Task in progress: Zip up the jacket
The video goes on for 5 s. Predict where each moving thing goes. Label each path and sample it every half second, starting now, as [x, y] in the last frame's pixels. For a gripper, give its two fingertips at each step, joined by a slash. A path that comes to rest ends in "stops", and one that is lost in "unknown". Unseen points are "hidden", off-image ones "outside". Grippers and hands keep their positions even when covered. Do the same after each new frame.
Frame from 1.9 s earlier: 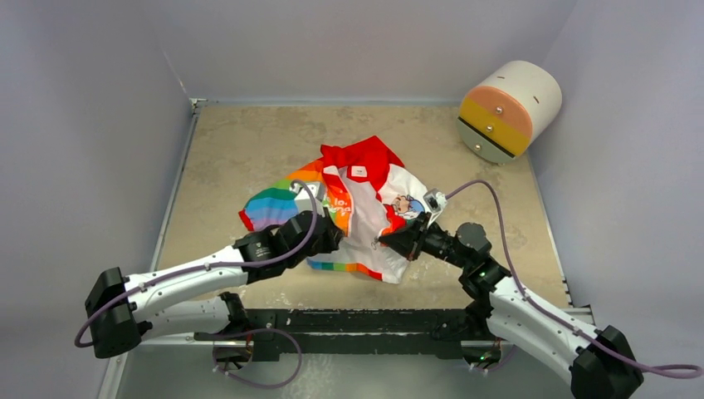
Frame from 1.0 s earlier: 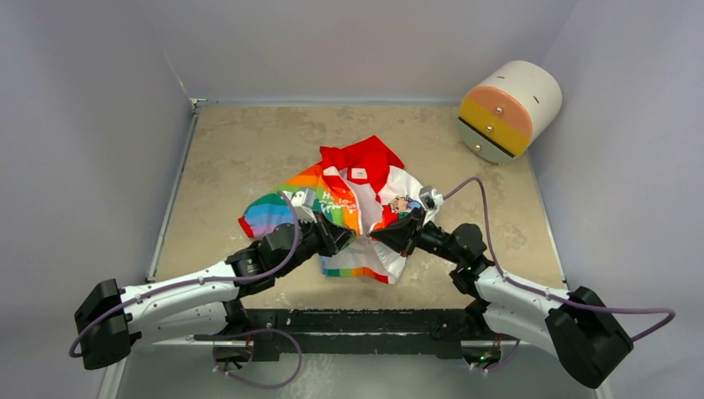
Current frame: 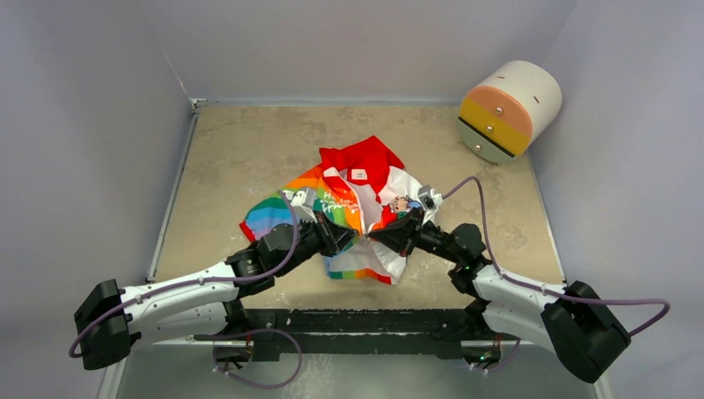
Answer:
robot's left gripper: [357, 231]/[357, 231] [358, 233]/[359, 234] [359, 238]/[360, 238] [358, 241]/[359, 241] [359, 246]/[360, 246] [362, 251]/[362, 252] [362, 252]/[364, 253] [352, 240]/[365, 247] [352, 248]/[363, 247] [359, 253]/[367, 249] [363, 249]/[369, 245]
robot's right gripper: [369, 232]/[369, 232] [369, 231]/[369, 231] [368, 230]/[368, 230] [368, 234]/[368, 234] [370, 238]/[370, 238] [370, 239]/[370, 239] [370, 238]/[370, 238] [372, 236]/[372, 236] [372, 239]/[372, 239] [375, 240]/[375, 240] [377, 245]/[377, 245]

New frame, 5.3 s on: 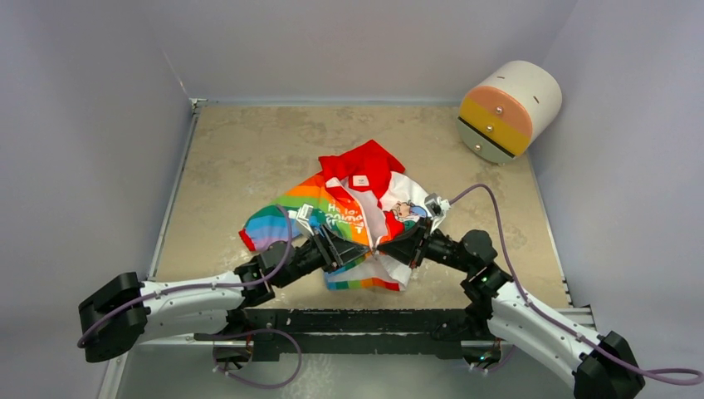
robot's left gripper: [362, 251]/[368, 247] [364, 255]/[369, 251] [366, 251]/[368, 248] [368, 253]/[369, 251] [369, 255]/[369, 254] [370, 256]/[370, 256] [371, 261]/[371, 261] stops
robot's right gripper: [377, 245]/[377, 245] [376, 245]/[376, 245] [377, 247]/[377, 247] [376, 247]/[376, 247] [376, 249]/[376, 249] [376, 249]/[376, 249] [375, 248]/[375, 248] [375, 246]/[375, 246] [378, 244]/[379, 242] [384, 253]/[387, 249] [383, 266]/[386, 262]

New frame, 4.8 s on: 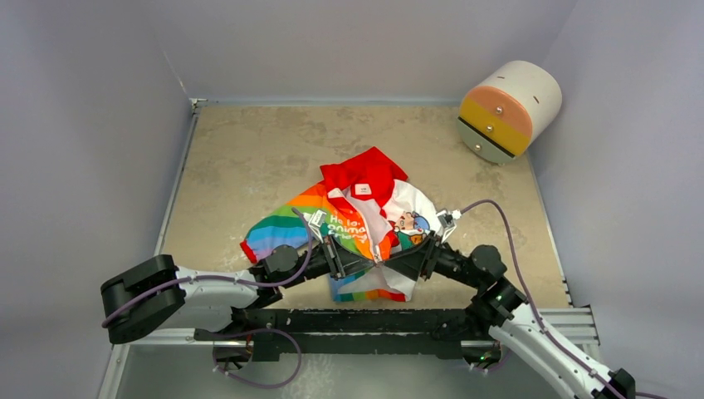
robot's right gripper: [385, 261]/[388, 257] [380, 266]/[383, 262] [379, 266]/[380, 263] [377, 270]/[377, 269] [377, 269]/[377, 269] [378, 268]/[378, 268] [378, 268]/[378, 268] [379, 266]/[379, 266] [375, 259]/[375, 259] [370, 249]/[370, 249] [374, 225]/[374, 225]

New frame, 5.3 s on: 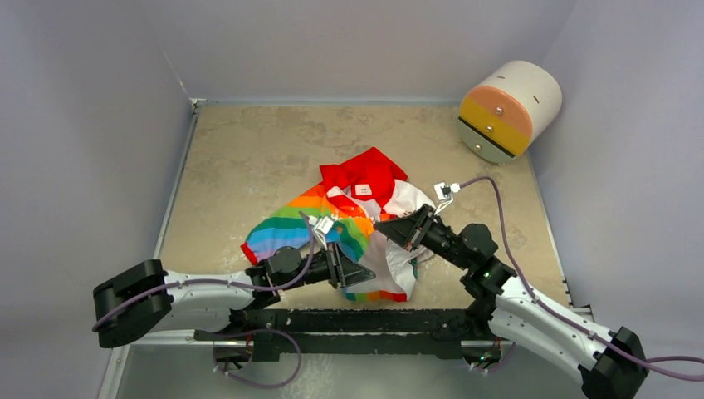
robot's left gripper: [373, 272]/[375, 273] [367, 254]/[372, 254] [367, 245]/[372, 243] [371, 245]/[374, 244] [374, 244]/[375, 244] [369, 247]/[370, 246] stops
robot's right gripper: [375, 224]/[375, 224] [375, 231]/[375, 231] [375, 239]/[375, 239] [376, 243]/[376, 243] [376, 244]/[376, 244] [376, 247]/[376, 247] stops

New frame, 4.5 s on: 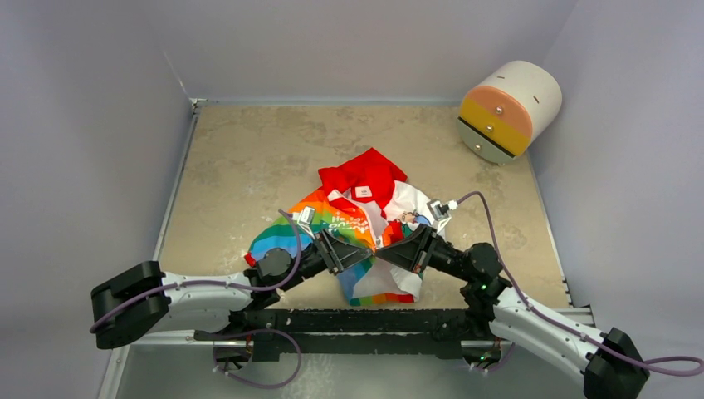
robot's left gripper: [370, 251]/[372, 250] [369, 249]/[370, 249] [369, 249]/[369, 248] [372, 251]/[373, 250] [374, 250]/[374, 250] [370, 254]/[370, 254] [370, 261]/[371, 261] [368, 272]/[369, 273] [366, 285]/[367, 285] [363, 287]/[363, 287] [361, 275]/[362, 275]
robot's right gripper: [375, 252]/[375, 252] [375, 252]/[375, 252] [375, 253]/[375, 253] [375, 254]/[375, 254] [373, 255]/[373, 255] [373, 254]/[373, 254] [368, 248]/[368, 248] [365, 237]/[365, 237] [352, 205]/[352, 205] [359, 166]/[359, 166] [368, 136]/[368, 136]

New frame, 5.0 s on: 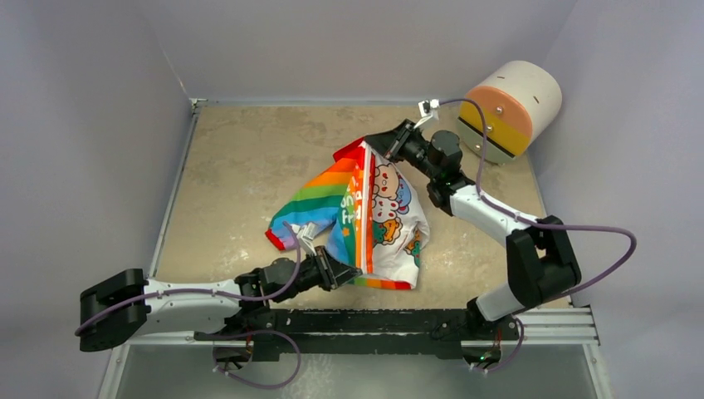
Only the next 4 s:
rainbow and white jacket with red hood: [359, 216] [362, 178] [365, 166] [368, 168] stops
robot's left gripper: [361, 274]/[362, 274] [354, 228]/[355, 228] [336, 211]/[337, 210] [315, 235]/[333, 230] [289, 193]/[318, 185] [264, 162]/[300, 159] [246, 186]/[282, 187] [221, 187]/[254, 179] [224, 195]/[254, 188]
robot's right gripper: [368, 135]/[368, 135] [373, 92]/[373, 92] [380, 89]/[380, 89] [388, 113]/[396, 117] [415, 105]/[437, 110] [452, 122]/[486, 126] [453, 169]/[488, 170] [458, 179]/[491, 182] [470, 172]/[502, 177]

